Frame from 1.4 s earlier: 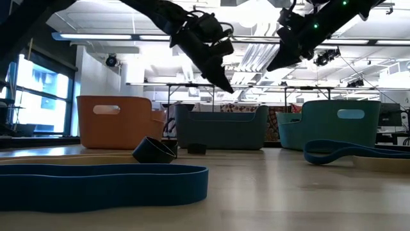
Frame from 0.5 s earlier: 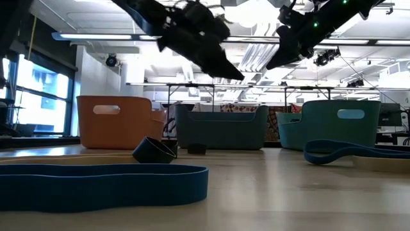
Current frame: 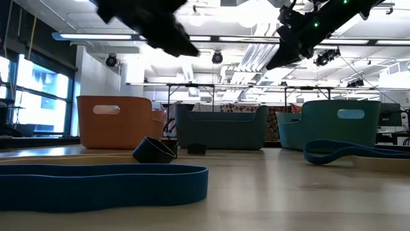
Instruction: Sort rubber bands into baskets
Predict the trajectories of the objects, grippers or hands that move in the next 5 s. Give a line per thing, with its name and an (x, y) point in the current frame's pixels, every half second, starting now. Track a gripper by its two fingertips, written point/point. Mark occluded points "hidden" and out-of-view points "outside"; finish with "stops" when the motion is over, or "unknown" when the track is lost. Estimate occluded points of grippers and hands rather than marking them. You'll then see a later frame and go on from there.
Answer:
tan rubber band: (67, 160) (67, 160) (67, 160) (67, 160) (67, 160) (67, 160) (64, 153) (61, 146) (117, 116) (161, 82) (181, 56)
black rubber band: (154, 151) (154, 151) (154, 151) (154, 151) (154, 151) (154, 151) (153, 150) (152, 150) (146, 155) (142, 157) (142, 157)
robot's left gripper: (201, 54)/(201, 54) (137, 58)/(137, 58) (91, 47)/(91, 47) outside (7, 99)/outside outside outside (25, 133)/(24, 133) (124, 79)/(124, 79) (174, 44)/(174, 44) (189, 11)/(189, 11)
robot's right gripper: (267, 69)/(267, 69) (267, 69)/(267, 69) (268, 71)/(268, 71) (269, 72)/(269, 72) (271, 75)/(271, 75) (271, 75)/(271, 75) (271, 75)/(271, 75) (267, 72)/(267, 72) (245, 82)/(246, 84) (211, 65)/(214, 70) (198, 38)/(200, 45)

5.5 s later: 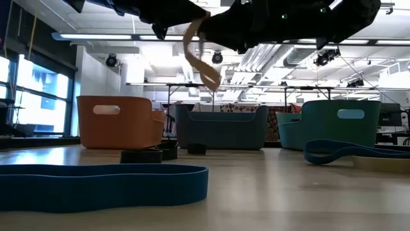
tan rubber band: (201, 53) (212, 60) (263, 59) hidden hidden hidden hidden hidden hidden hidden hidden
black rubber band: (166, 150) (166, 150) (166, 150) (166, 150) (166, 150) (166, 150) (166, 150) (166, 150) (167, 151) (183, 140) (199, 128)
robot's left gripper: (204, 15)/(204, 15) (204, 22)/(204, 20) (195, 46)/(196, 42) (189, 67)/(191, 64) (189, 86)/(190, 84) (189, 94)/(189, 92) (180, 103)/(179, 101) (175, 133)/(173, 133) (176, 149)/(174, 151) (208, 113)/(208, 113) (212, 96)/(212, 96)
robot's right gripper: (197, 26)/(198, 33) (205, 39)/(205, 39) (255, 34)/(255, 34) (300, 64)/(300, 64) (313, 98)/(313, 98) (317, 124)/(317, 124) (318, 119)/(326, 112) (304, 97)/(313, 93) (303, 97)/(312, 93) (303, 88)/(303, 88) (300, 85)/(300, 85)

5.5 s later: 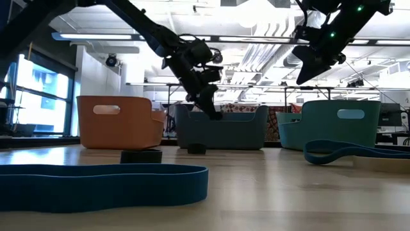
blue rubber band: (359, 152) (359, 152) (359, 152) (359, 152) (359, 152) (359, 151) (310, 112) (258, 73) (249, 71) (250, 68) (230, 79)
robot's left gripper: (215, 116)/(215, 116) (218, 114)/(220, 115) (240, 90)/(242, 89) (248, 86)/(251, 84) (234, 58)/(235, 53) (222, 57)/(221, 51) (219, 57)/(217, 54) (223, 41)/(220, 39) (225, 30)/(223, 26) (225, 25)/(225, 25) (221, 49)/(221, 49)
robot's right gripper: (298, 84)/(298, 84) (297, 86)/(297, 86) (295, 82)/(297, 84) (306, 93)/(305, 96) (324, 138)/(322, 139) (332, 154)/(332, 154) (275, 89)/(275, 89) (236, 47)/(236, 47) (231, 43)/(231, 43) (228, 40)/(228, 40) (233, 39)/(235, 43)

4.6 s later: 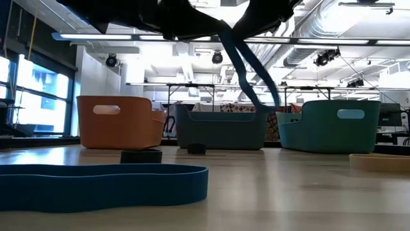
blue rubber band: (250, 67) (225, 81) (164, 82) hidden hidden hidden hidden hidden hidden hidden hidden
small black rubber band: (197, 149) (197, 149) (197, 149) (197, 149) (197, 149) (197, 149) (197, 149) (200, 142) (206, 130) (212, 117) hidden
robot's left gripper: (225, 26)/(225, 26) (216, 50)/(216, 50) (163, 58)/(163, 58) (142, 88)/(142, 88) (143, 105)/(144, 106) (154, 86)/(156, 87) (166, 83)/(168, 83) (171, 76)/(171, 76) (172, 74)/(173, 74) stops
robot's right gripper: (229, 40)/(229, 41) (234, 34)/(236, 39) (250, 47)/(253, 49) (251, 47)/(253, 49) (252, 48)/(254, 51) (245, 52)/(249, 55) (206, 99)/(215, 100) (195, 140)/(204, 138) (198, 151)/(200, 150) (209, 112)/(209, 112) (225, 114)/(225, 114)

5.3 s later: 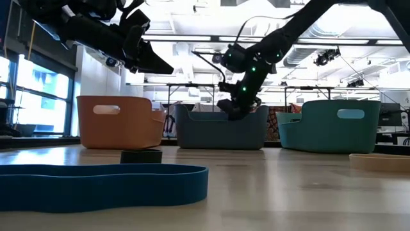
tan rubber band: (384, 163) (384, 163) (384, 163) (384, 163) (384, 163) (384, 163) (374, 160) stops
robot's right gripper: (229, 125)/(229, 125) (225, 116)/(229, 114) (236, 96)/(236, 96) (310, 100)/(310, 100) (391, 131)/(381, 131) outside/(407, 163) (343, 110)/(343, 110) (319, 87)/(319, 87) (364, 138)/(357, 138) (380, 159)/(370, 157) (365, 152)/(364, 152)

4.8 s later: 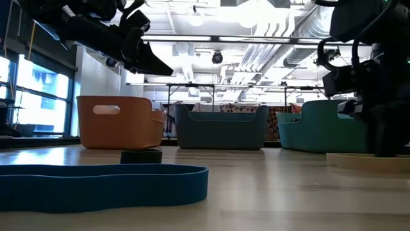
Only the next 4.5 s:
tan rubber band: (373, 162) (373, 162) (374, 162) (374, 162) (374, 162) (371, 154) (347, 125) (319, 92) (328, 84) (317, 107)
robot's left gripper: (172, 73)/(173, 72) (172, 73)/(173, 72) (171, 74)/(172, 74) (171, 74)/(172, 74) (171, 75)/(172, 74) (170, 77)/(171, 77) (170, 77)/(171, 77) (170, 77)/(171, 76) (170, 77)/(171, 77) (161, 78)/(160, 77)
robot's right gripper: (380, 167)/(373, 165) (329, 107)/(329, 107) (333, 92)/(332, 92) (364, 144)/(357, 142) (362, 160)/(356, 157) (352, 154)/(352, 154) (325, 101)/(325, 101) (309, 58)/(309, 58) (314, 53)/(314, 53) (321, 96)/(321, 96)

